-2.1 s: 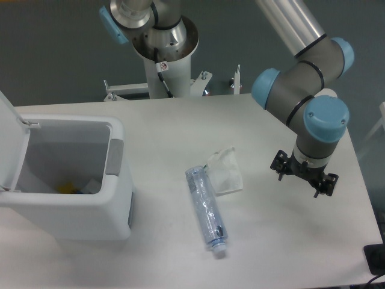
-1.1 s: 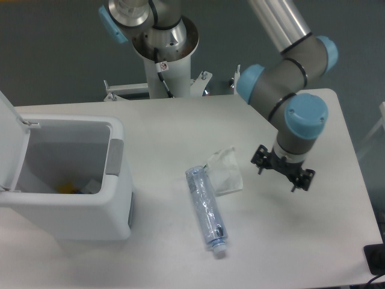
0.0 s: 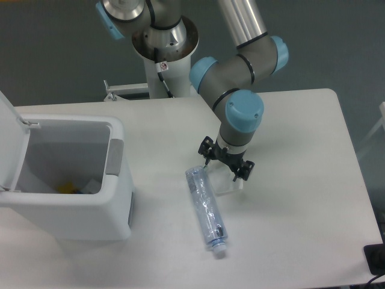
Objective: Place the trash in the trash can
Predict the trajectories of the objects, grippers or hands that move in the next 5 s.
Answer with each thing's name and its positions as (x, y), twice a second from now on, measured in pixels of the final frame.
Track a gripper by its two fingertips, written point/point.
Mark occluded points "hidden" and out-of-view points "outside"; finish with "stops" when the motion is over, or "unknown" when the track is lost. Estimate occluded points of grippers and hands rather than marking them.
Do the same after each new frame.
white plastic wrapper: (225, 172) (230, 177) (240, 176) (244, 175) (194, 163) (146, 159) (100, 175) (79, 184) stops
gripper: (236, 177)/(208, 162) (220, 170)/(220, 170) (230, 173)/(230, 173) (239, 165)/(239, 165) (191, 166)/(191, 166) (130, 136)/(130, 136) (75, 144)/(47, 129) (122, 183)/(74, 159) (235, 210)/(191, 202) (251, 218)/(214, 218) (243, 218)/(208, 220)

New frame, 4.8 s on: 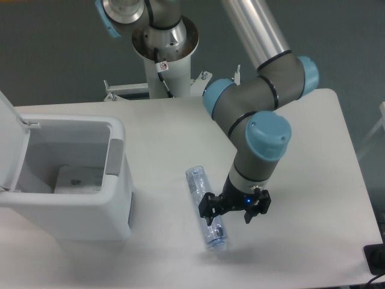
clear plastic bottle: (206, 210) (206, 210) (206, 210) (206, 209) (205, 209) (207, 210) (196, 203) (180, 193) (151, 179) (84, 177) (55, 175)
gripper: (245, 221)/(210, 223) (231, 214)/(197, 216) (229, 217)/(196, 219) (224, 223)/(192, 226) (216, 225)/(198, 227) (214, 226)/(201, 227) (230, 225)/(215, 227) (196, 213)/(178, 209) (171, 196)/(152, 184) (71, 191)/(52, 174) (51, 191)/(24, 163)

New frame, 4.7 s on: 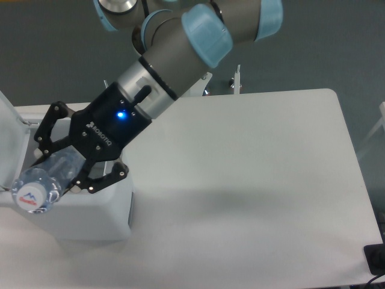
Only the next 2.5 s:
clear plastic bottle: (51, 178) (59, 172) (59, 170) (53, 172) stops
gripper: (56, 194)/(32, 172) (62, 194)/(23, 152) (121, 202)/(80, 166) (260, 220)/(224, 198) (315, 219)/(279, 210) (328, 202)/(290, 196)

